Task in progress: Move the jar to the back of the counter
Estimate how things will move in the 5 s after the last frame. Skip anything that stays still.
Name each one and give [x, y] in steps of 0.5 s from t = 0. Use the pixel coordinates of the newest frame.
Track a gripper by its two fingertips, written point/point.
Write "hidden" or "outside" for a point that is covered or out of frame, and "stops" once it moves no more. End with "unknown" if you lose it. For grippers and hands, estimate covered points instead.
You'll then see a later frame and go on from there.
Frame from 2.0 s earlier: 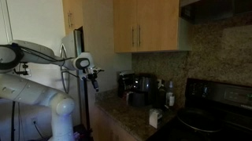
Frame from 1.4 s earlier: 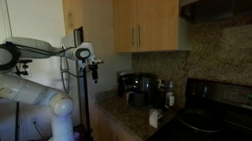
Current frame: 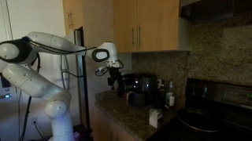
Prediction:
gripper: [114, 90]/[120, 85] [132, 94]/[139, 90] [133, 96]/[141, 92] [146, 99]/[156, 97] [154, 98]/[164, 96] [155, 105]/[166, 105] [154, 104]/[166, 105] [152, 100]/[164, 100] [149, 104]/[160, 106] [152, 108]/[163, 109] [155, 109]/[163, 109]

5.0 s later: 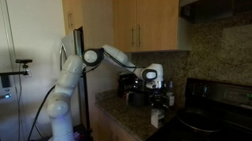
white carton-like jar: [157, 118] [157, 114] [151, 101] [145, 114] stops
gripper: [155, 109]/[163, 109] [155, 107]/[162, 107] [146, 89]/[153, 88] [132, 78]/[137, 77] [135, 84]/[145, 83] [136, 97]/[146, 97] [135, 100]/[145, 101] [138, 105]/[147, 108] [138, 107]/[147, 110] [141, 109]/[150, 111] [140, 112]/[148, 115]

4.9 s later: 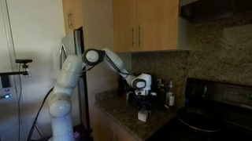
white carton-like jar: [145, 114] [145, 112] [151, 105] [154, 107] [156, 108] [158, 107] [165, 100] [165, 101] [170, 100] [170, 104] [169, 106]
gripper: [140, 111]/[149, 114] [142, 113]/[148, 116] [148, 106]/[154, 108] [148, 107]/[154, 109] [152, 108]/[158, 111] [154, 107]/[159, 110] [161, 101]/[166, 103] [160, 103]/[166, 105] [168, 101]/[174, 102] [166, 105]/[172, 107] [164, 109]/[170, 112]

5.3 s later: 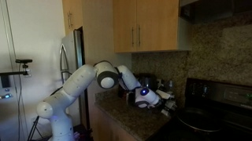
white carton-like jar: [169, 107] [171, 107] [174, 105] [173, 105] [172, 104] [176, 105] [178, 105] stops
gripper: [166, 110]/[171, 113] [167, 109]/[172, 112] [171, 107]/[177, 110] [170, 106]/[175, 108] [169, 106]/[174, 108] [174, 108]/[178, 110] [175, 107]/[180, 109] [176, 107]/[180, 109] [172, 110]/[179, 114] [169, 111]/[177, 115] [165, 112]/[174, 115]

